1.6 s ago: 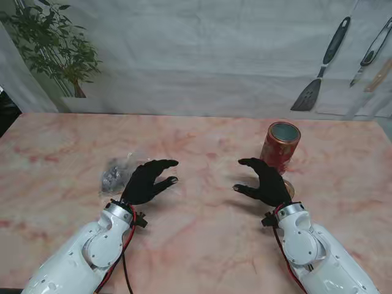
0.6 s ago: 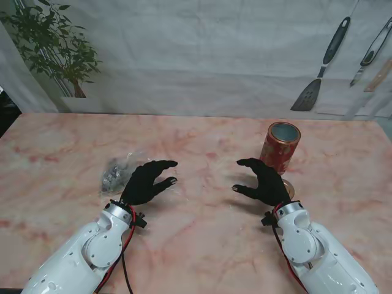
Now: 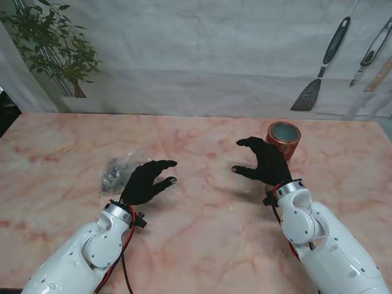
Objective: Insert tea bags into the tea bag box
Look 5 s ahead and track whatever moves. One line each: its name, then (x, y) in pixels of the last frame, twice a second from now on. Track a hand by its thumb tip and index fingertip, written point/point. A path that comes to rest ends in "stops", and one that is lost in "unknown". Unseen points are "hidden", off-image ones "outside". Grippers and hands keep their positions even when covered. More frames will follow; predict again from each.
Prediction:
red cylindrical tea tin: (279, 148) (279, 148) (279, 148) (279, 148) (280, 148) (280, 146) (279, 144) (277, 143) (271, 140) (262, 137) (248, 133)
right robot hand: (233, 169)/(238, 143) (249, 164)/(256, 139) (266, 159)/(275, 136) (277, 159)/(287, 137) (280, 159)/(289, 138) (285, 148)/(290, 133) (283, 145)/(290, 132) (281, 145)/(288, 130) (279, 143)/(285, 128) (271, 140)/(277, 125) (259, 137)/(264, 122)

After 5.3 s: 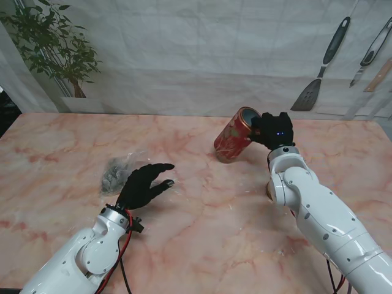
red cylindrical tea tin: (237, 134) (222, 138) (218, 139) (220, 140) (220, 141) (224, 145) stops
right robot hand: (249, 137)/(253, 123) (234, 141)/(236, 126) (231, 141)/(230, 127) (232, 142)/(230, 128) (235, 143)/(231, 129) (236, 142)/(231, 128) (237, 145)/(232, 128) (239, 148)/(237, 123) (244, 157)/(246, 130) (246, 167)/(249, 141) (249, 180)/(256, 152)

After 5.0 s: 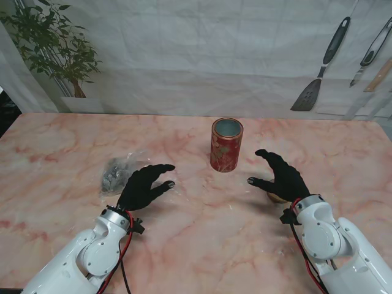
clear plastic bag of tea bags: (124, 175) (124, 175) (124, 175) (124, 175) (124, 175) (124, 175) (124, 175) (125, 175) (128, 175) (132, 176) (142, 177)
left robot hand: (173, 184)/(174, 167) (172, 181)/(170, 165) (165, 171)/(156, 155) (158, 160)/(140, 143) (152, 155)/(130, 138) (141, 154)/(125, 138) (135, 158)/(125, 143) (132, 159)/(125, 147) (130, 156)/(123, 149) (133, 156)/(127, 151) (142, 155)/(136, 152)
right robot hand: (249, 181)/(257, 153) (254, 181)/(262, 157) (256, 180)/(264, 157) (257, 179)/(266, 157) (256, 180)/(265, 159) (256, 181)/(264, 159) (256, 181)/(264, 159) (256, 181)/(263, 160) (255, 181)/(262, 160) (254, 182)/(261, 161) (248, 180)/(252, 161)

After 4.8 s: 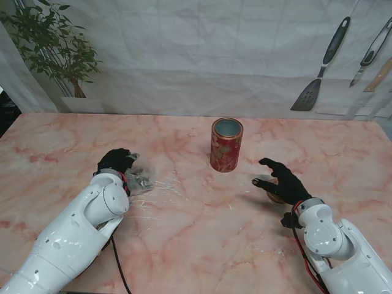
clear plastic bag of tea bags: (135, 178) (152, 177) (168, 176) (179, 179) (190, 182) (196, 185) (197, 186) (199, 186) (203, 185) (204, 185) (198, 185)
small tea bag: hidden hidden hidden hidden hidden hidden (210, 178) (212, 179) (215, 176) (218, 172) (222, 166)
left robot hand: (136, 156)/(130, 153) (152, 153)/(146, 151) (168, 150)/(162, 149) (182, 154)/(175, 152) (195, 157)/(188, 155) (202, 158)/(194, 156) (203, 158)/(195, 156) (202, 158)/(194, 156) (199, 159)/(191, 156) (197, 161)/(189, 158) (195, 160)/(187, 158)
right robot hand: (254, 182)/(260, 161) (240, 176)/(241, 160) (228, 171)/(222, 160) (222, 172)/(217, 164) (216, 172)/(211, 169) (215, 174)/(212, 170) (216, 177)/(216, 169) (216, 177)/(217, 170) (219, 171)/(219, 167) (221, 166)/(222, 162) (224, 158)/(225, 155)

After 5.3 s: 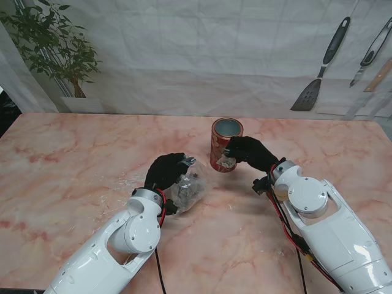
clear plastic bag of tea bags: (190, 186) (193, 186) (194, 186) (190, 187) (192, 187) (192, 187) (192, 187) (191, 185) (192, 184) (194, 187) (197, 193)
small tea bag: (226, 161) (235, 152) (243, 132) (237, 127) (232, 121) hidden hidden hidden hidden hidden hidden
left robot hand: (194, 160)/(186, 157) (189, 158)/(182, 156) (190, 160)/(183, 157) (191, 160)/(183, 158) (192, 160)/(185, 158) (192, 161)/(185, 158) (192, 161)/(185, 158) (191, 159)/(184, 157) (191, 158)/(183, 155) (196, 161)/(189, 158) (203, 167)/(196, 163)
right robot hand: (225, 152)/(227, 150) (234, 143)/(236, 142) (242, 124)/(244, 124) (236, 119)/(238, 120) (230, 112)/(233, 115) (225, 111)/(229, 114) (226, 109)/(230, 112) (228, 122)/(230, 125) (223, 149)/(222, 153) (215, 164)/(213, 170) (209, 170)/(206, 178)

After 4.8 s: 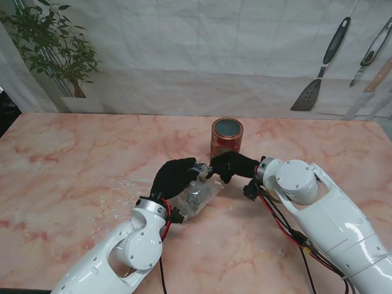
left robot hand: (204, 167)/(197, 163) (202, 167)/(195, 163) (205, 165)/(197, 163) (210, 169)/(203, 164) (213, 167)/(205, 163) (214, 165)/(206, 161) (213, 163)/(205, 161) (210, 162)/(202, 159) (210, 161)/(202, 158) (209, 162)/(201, 159) (207, 163)/(200, 160)
right robot hand: (209, 169)/(207, 176) (207, 172)/(205, 180) (205, 177)/(204, 184) (204, 179)/(202, 185) (203, 180)/(201, 186) (203, 181)/(201, 188) (204, 183)/(202, 189) (205, 184)/(205, 191) (206, 183)/(206, 190) (207, 182)/(209, 188) (210, 178)/(213, 182)

